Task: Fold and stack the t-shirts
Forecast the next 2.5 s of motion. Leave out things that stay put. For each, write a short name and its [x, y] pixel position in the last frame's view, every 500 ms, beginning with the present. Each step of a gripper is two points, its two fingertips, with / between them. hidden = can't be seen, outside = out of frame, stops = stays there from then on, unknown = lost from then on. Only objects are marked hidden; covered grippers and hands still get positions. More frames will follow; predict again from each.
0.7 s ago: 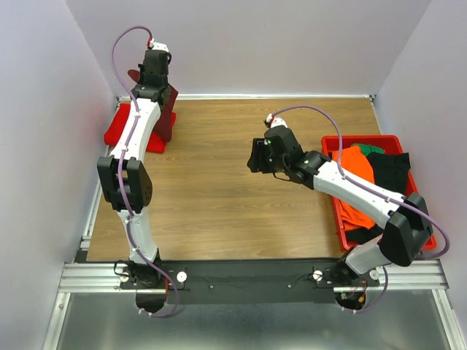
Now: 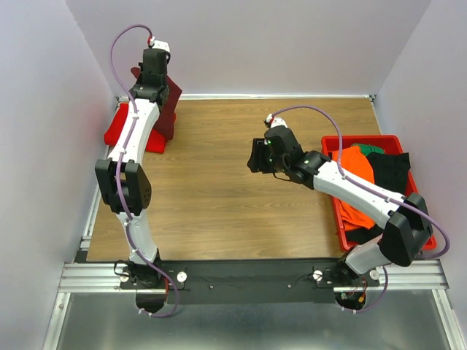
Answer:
folded maroon t-shirt: [156, 101] [155, 102] [155, 115] [145, 119] [142, 121] [142, 121]
robot's left gripper: [142, 86]/[142, 86] [143, 87]/[143, 87] [132, 96]/[145, 98] [106, 88]/[131, 84] [172, 107]/[200, 105] [212, 146]/[239, 150]
robot's right gripper: [248, 165]/[262, 163] [248, 165]/[262, 163] [247, 167]/[260, 166] [246, 167]/[259, 166] [250, 163]/[263, 162] [271, 159]/[285, 159]

